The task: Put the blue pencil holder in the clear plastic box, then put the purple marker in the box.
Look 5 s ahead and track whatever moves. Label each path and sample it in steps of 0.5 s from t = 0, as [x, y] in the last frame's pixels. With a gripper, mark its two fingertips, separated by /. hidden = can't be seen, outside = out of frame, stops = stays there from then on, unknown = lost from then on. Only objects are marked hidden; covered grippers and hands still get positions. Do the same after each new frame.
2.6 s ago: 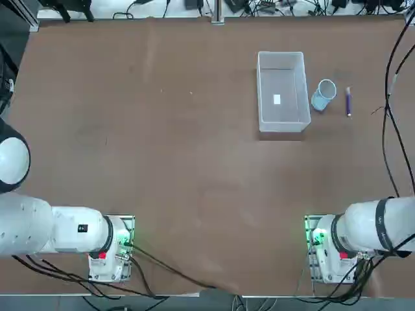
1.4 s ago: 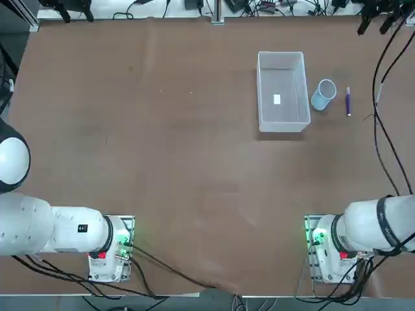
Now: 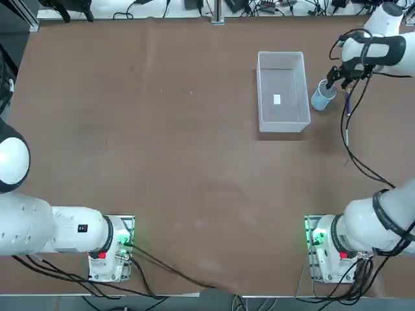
blue pencil holder: [324, 95] [324, 95] [327, 89] [329, 75] [313, 55] [286, 64] [274, 76] [272, 83] [271, 85] stops
right gripper: [327, 87]/[343, 88] [329, 93]/[336, 93] [333, 87]/[337, 88] [335, 74]/[338, 75] [320, 54]/[323, 55] [293, 63]/[296, 65] [280, 76]/[283, 77] [278, 82]/[281, 83] [277, 84]/[280, 86] [275, 87]/[279, 88] [273, 84]/[281, 85]

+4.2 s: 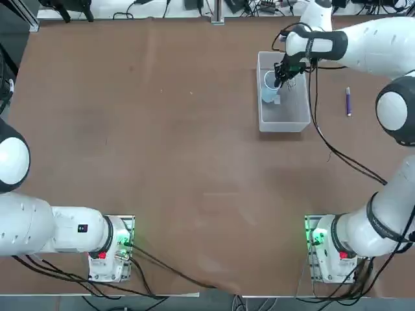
right gripper: [276, 86]/[279, 87] [274, 87]/[279, 88] [271, 80]/[283, 82] [296, 67]/[311, 70] [322, 54]/[338, 58] [344, 69]/[359, 74] [344, 86]/[357, 91] [343, 94]/[356, 98] [342, 100]/[354, 103] [344, 103]/[354, 106] [346, 106]/[354, 107]

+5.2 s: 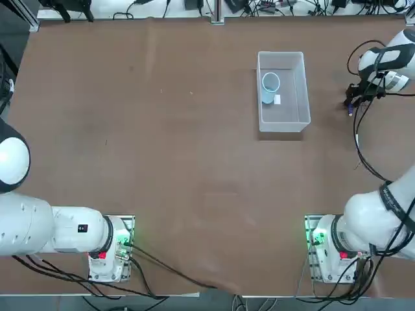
purple marker: [350, 101] [351, 101] [353, 96] [354, 76] [331, 63] [310, 69] [295, 79] [291, 85] [290, 92] [289, 95] [289, 97]
right gripper: [346, 106]/[354, 107] [348, 106]/[352, 106] [351, 100]/[355, 101] [351, 79]/[355, 80] [329, 67]/[333, 69] [308, 74]/[312, 75] [293, 84]/[298, 84] [289, 90]/[294, 90] [288, 96]/[292, 96] stops

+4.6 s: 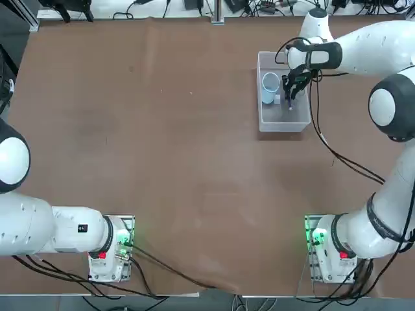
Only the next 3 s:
right gripper: [287, 98]/[293, 98] [285, 97]/[294, 97] [286, 87]/[294, 88] [299, 62]/[310, 63] [324, 30]/[342, 32] outside outside

